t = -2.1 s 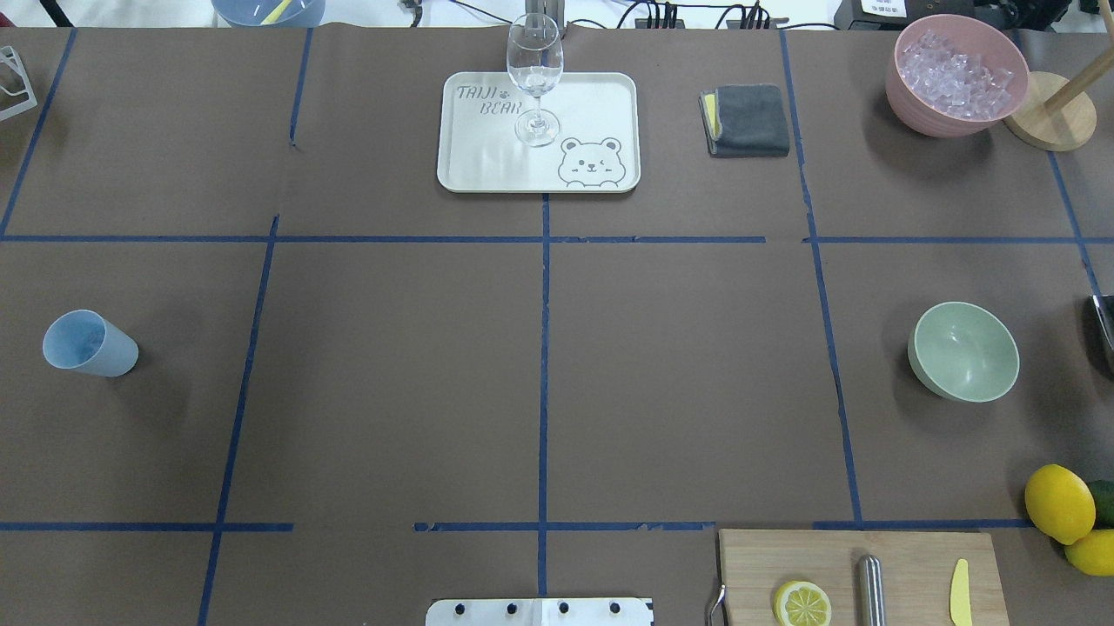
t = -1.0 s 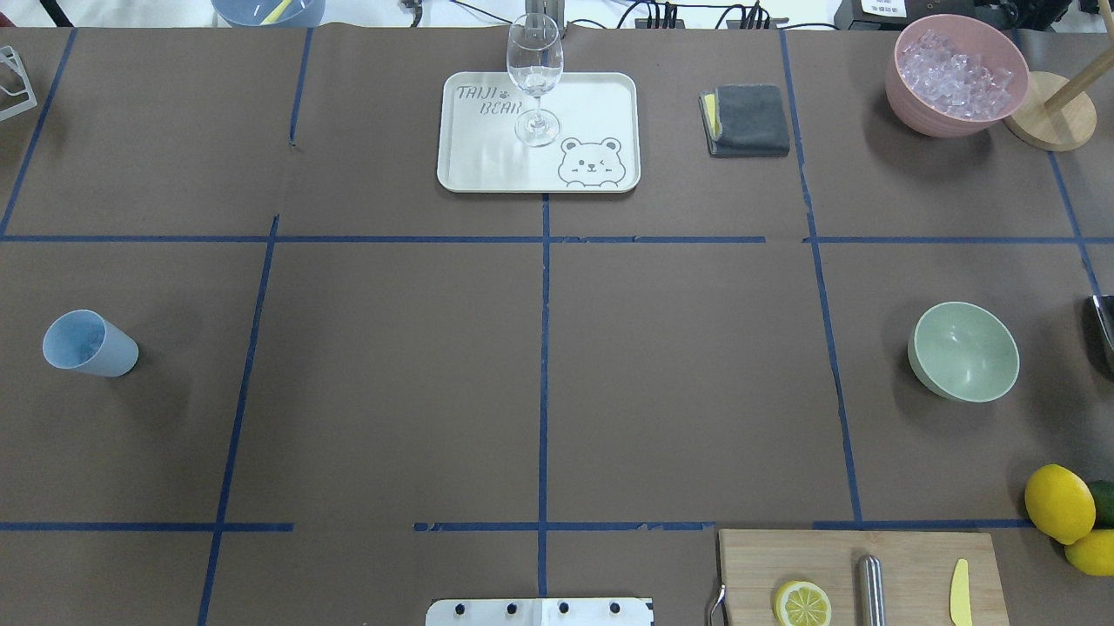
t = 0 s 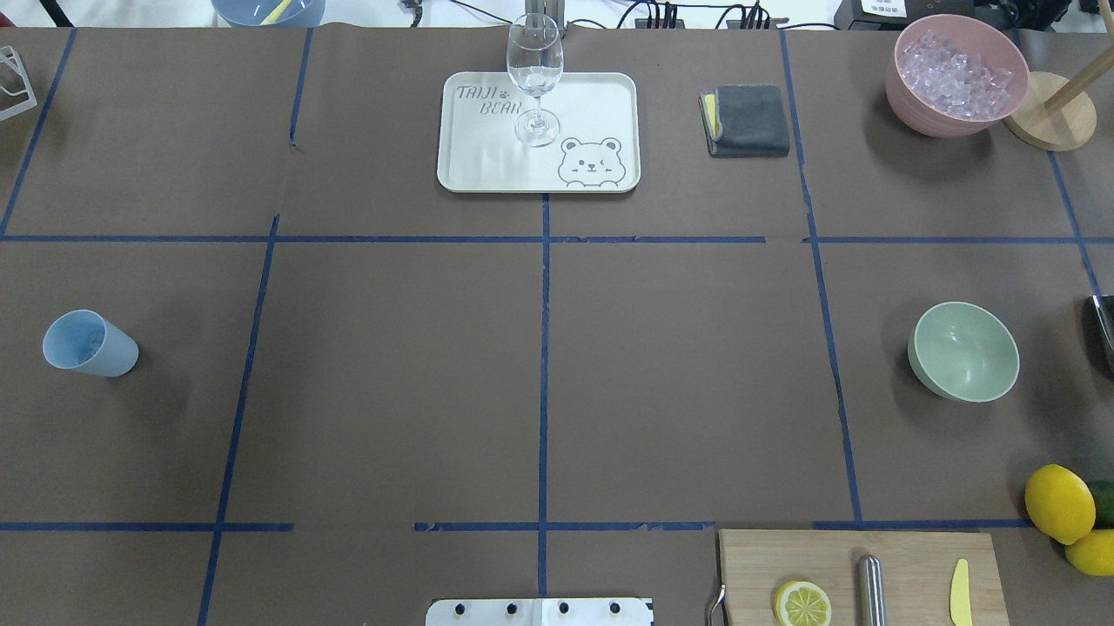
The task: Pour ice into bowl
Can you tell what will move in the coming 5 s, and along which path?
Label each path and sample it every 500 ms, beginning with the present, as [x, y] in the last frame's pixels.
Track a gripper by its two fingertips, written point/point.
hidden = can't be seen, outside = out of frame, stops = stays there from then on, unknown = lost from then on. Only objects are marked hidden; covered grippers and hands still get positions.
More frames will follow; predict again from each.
green bowl: [963, 351] [963, 351] [963, 351] [963, 351] [963, 351] [963, 351] [906, 323] [791, 305] [651, 309] [510, 330] [453, 349]
robot's left gripper: outside outside outside outside outside outside outside outside outside outside [9, 203]/[59, 234]
robot's right gripper: outside [1100, 257]/outside [1035, 295]/[1095, 291] [990, 323]/[1044, 321] [983, 349]/[1031, 345] [977, 346]/[995, 345] [941, 329]/[945, 330] [829, 317]/[832, 318] [671, 324]/[675, 326] [545, 355]/[549, 357] [495, 368]/[500, 370]

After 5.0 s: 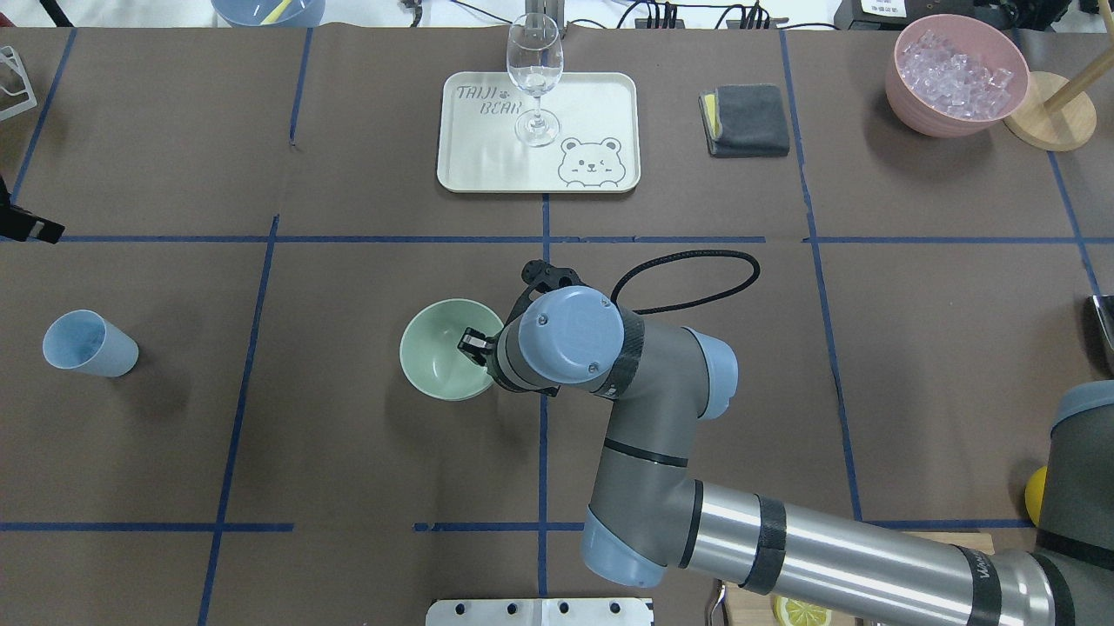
light blue cup: [89, 344] [89, 344] [89, 344] [89, 344] [89, 344] [89, 344] [89, 344] [89, 342] [90, 334] [90, 327] [90, 319]
robot's left gripper: [10, 204]/[60, 234] [25, 242]/[88, 261] [15, 316]/[83, 330] [17, 346]/[87, 355] [24, 375]/[92, 377] [45, 366]/[109, 365] [66, 365]/[129, 366] [82, 363]/[146, 367] [85, 342]/[150, 347] [82, 321]/[149, 324] [76, 310]/[139, 312]
robot's right gripper: [495, 368]/[500, 370] [490, 339]/[523, 356] [497, 299]/[559, 334] [503, 294]/[565, 329] [515, 294]/[577, 330] [522, 294]/[585, 330] stops

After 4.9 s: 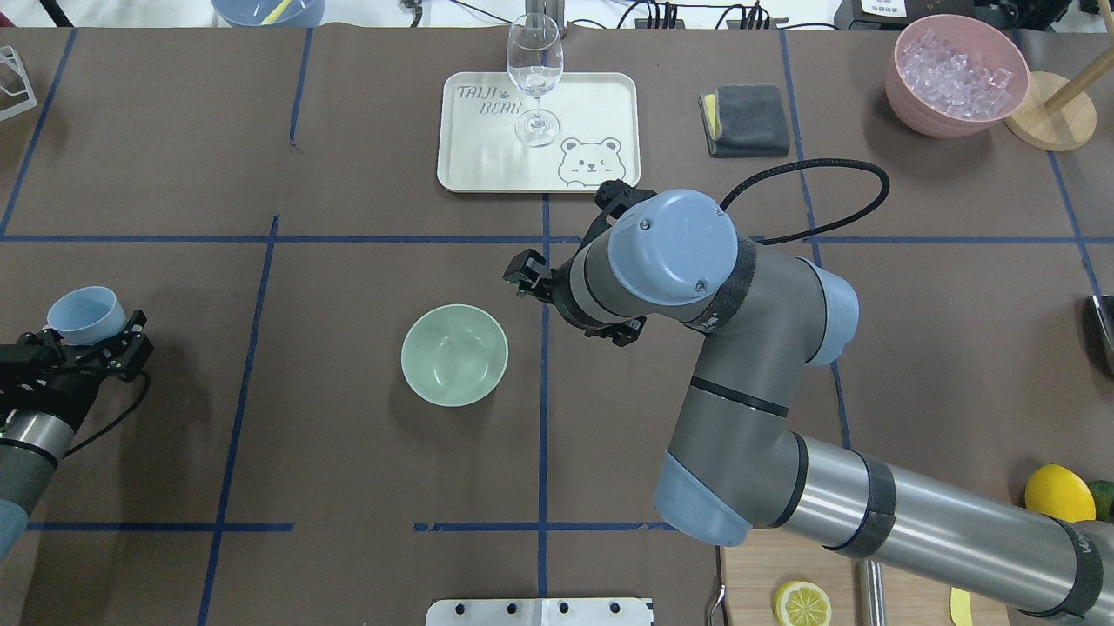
light blue cup: [89, 322] [95, 311] [111, 295] [162, 286] [274, 290] [319, 290] [351, 297] [366, 317] [388, 320] [374, 307] [375, 301]
robot's left gripper: [76, 313]/[141, 314] [90, 302]/[139, 303] [109, 283]/[156, 289] [162, 270]/[210, 285] [276, 274]/[318, 299] [325, 271]/[364, 304] [350, 269]/[378, 308] [367, 283]/[380, 323] [399, 278]/[394, 316] [395, 276]/[376, 310] [399, 272]/[377, 305]
robot's right gripper: [525, 291]/[588, 327] [525, 291]/[588, 327] [527, 288]/[589, 324] [549, 288]/[611, 325] [571, 282]/[633, 318] [613, 272]/[673, 310] [660, 265]/[718, 304] [692, 262]/[750, 303] [701, 250]/[758, 292] [716, 236]/[773, 277] [716, 235]/[774, 276]

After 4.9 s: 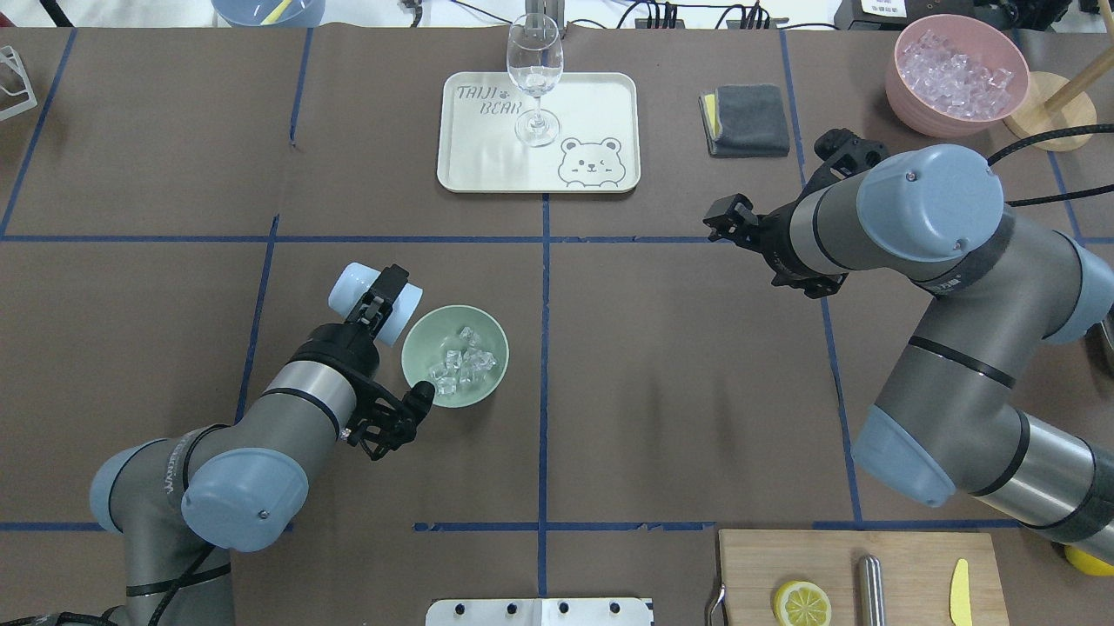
light blue cup: [374, 301] [376, 301] [360, 305] [329, 304] [278, 296] [220, 295] [157, 314] [125, 322] [104, 330] [85, 338] [73, 348]
robot's left gripper: [398, 272]/[376, 305] [399, 270]/[382, 306] [371, 271]/[377, 314] [310, 283]/[345, 319] [260, 281]/[309, 304] [205, 287]/[259, 295] [143, 310]/[198, 309] [96, 316]/[150, 310] [79, 325]/[131, 318] [70, 333]/[120, 325] [60, 338]/[111, 330]

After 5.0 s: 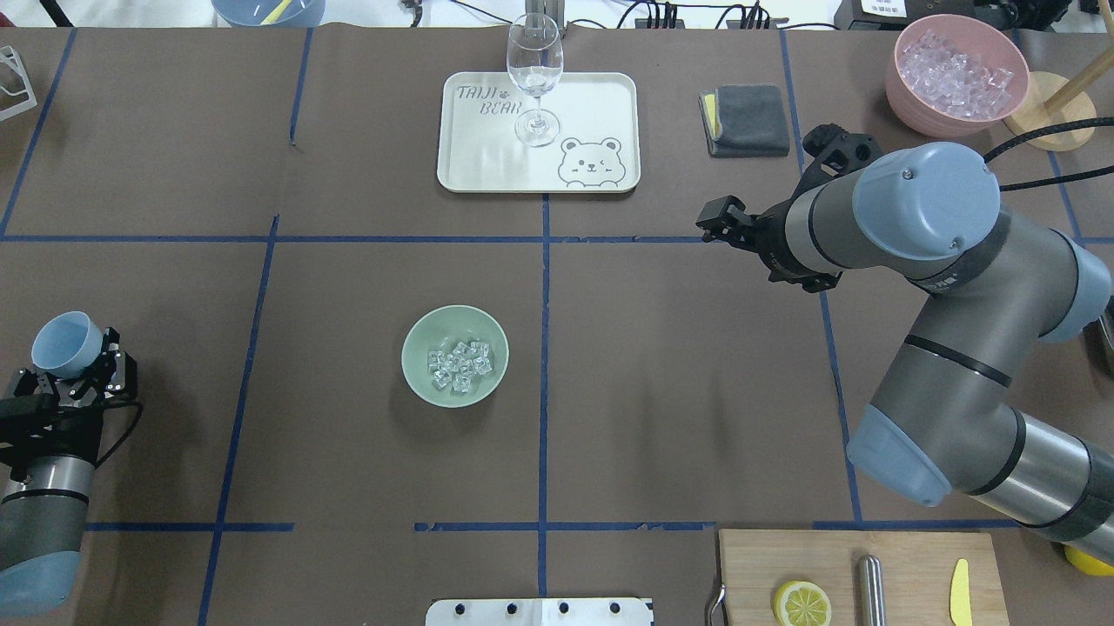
light blue cup: [73, 348] [72, 349] [73, 352] [74, 357] [73, 367] [71, 374] stops
robot's left gripper: [60, 338]/[111, 331] [58, 340]/[108, 332] [56, 342]/[113, 334] [51, 352]/[123, 342] [31, 366]/[107, 362] [43, 389]/[114, 396] [30, 411]/[93, 432] outside/[16, 479] outside outside outside
robot's right gripper: [709, 236]/[770, 272] [709, 235]/[770, 271] [709, 234]/[770, 271] [710, 234]/[771, 271] [711, 235]/[772, 271] [708, 234]/[769, 270] [708, 233]/[769, 269] [704, 233]/[766, 270] [679, 248]/[742, 285] [618, 284]/[683, 319] [520, 330]/[587, 359]

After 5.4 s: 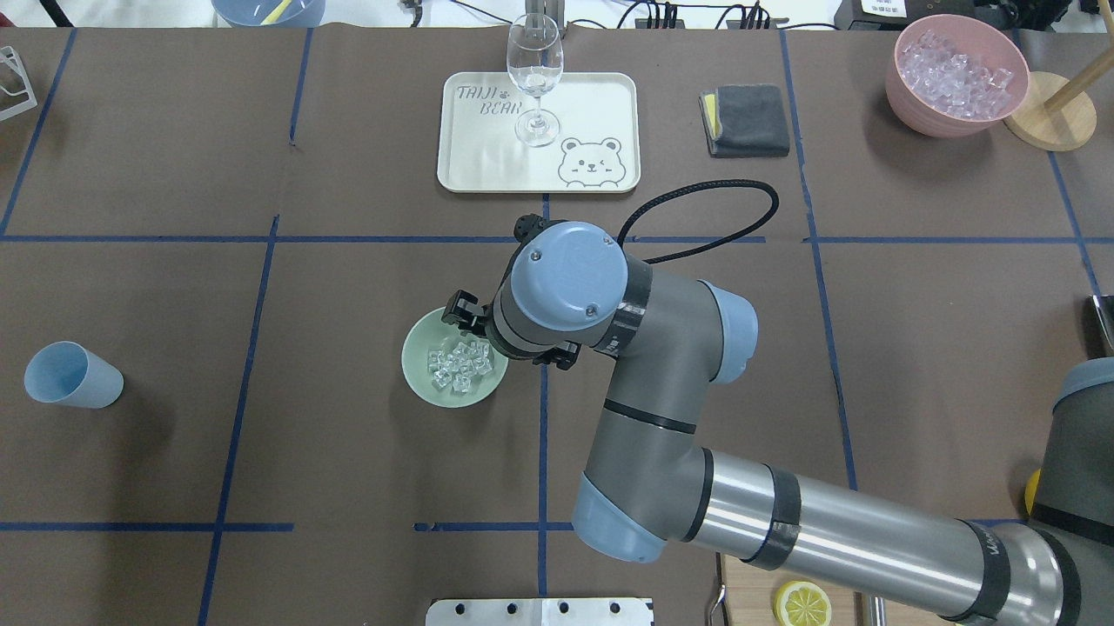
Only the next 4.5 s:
green bowl: [454, 355] [454, 355] [455, 353] [463, 325] [638, 318] [792, 316] [902, 320] [922, 331] stops
small batch of ice cubes: [460, 363] [460, 366] [458, 367] [468, 339] [628, 334] [772, 332] [879, 334] [901, 344] [909, 349] [910, 349]
robot's right gripper: [469, 329]/[535, 355] [470, 350]/[532, 371] [491, 364]/[516, 373] [512, 348]/[516, 350] [677, 339]/[681, 340] [864, 320]/[868, 320] [962, 336]/[965, 336] [973, 345]/[976, 345] [969, 344]/[973, 345] [964, 309]/[1001, 315]

